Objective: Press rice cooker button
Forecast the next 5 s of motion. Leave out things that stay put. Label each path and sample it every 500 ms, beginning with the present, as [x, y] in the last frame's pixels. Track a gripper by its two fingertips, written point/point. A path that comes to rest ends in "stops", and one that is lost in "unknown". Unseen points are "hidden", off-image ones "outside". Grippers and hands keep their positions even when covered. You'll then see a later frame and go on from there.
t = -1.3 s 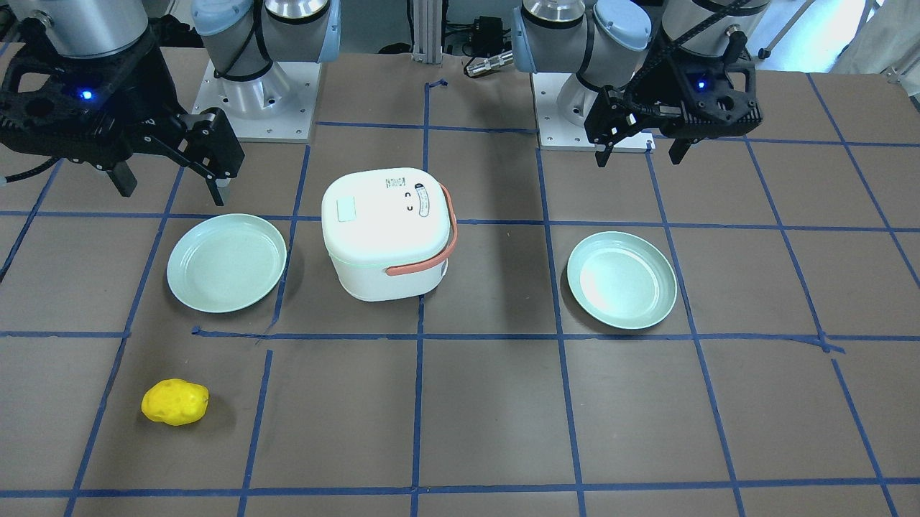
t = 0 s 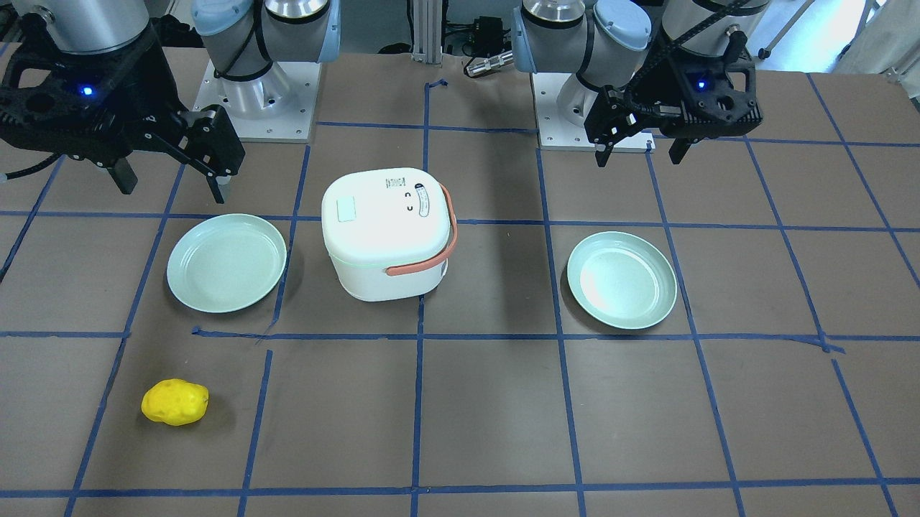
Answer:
robot's right gripper: [220, 198]/[134, 188] [229, 199]/[167, 193] [290, 187]/[275, 187] [335, 194]/[333, 194] [343, 203]/[341, 203] [350, 208]/[347, 208] [356, 203]/[323, 206] [292, 190]/[220, 188] [207, 190]/[126, 186] [198, 188]/[116, 184] [201, 189]/[119, 182]

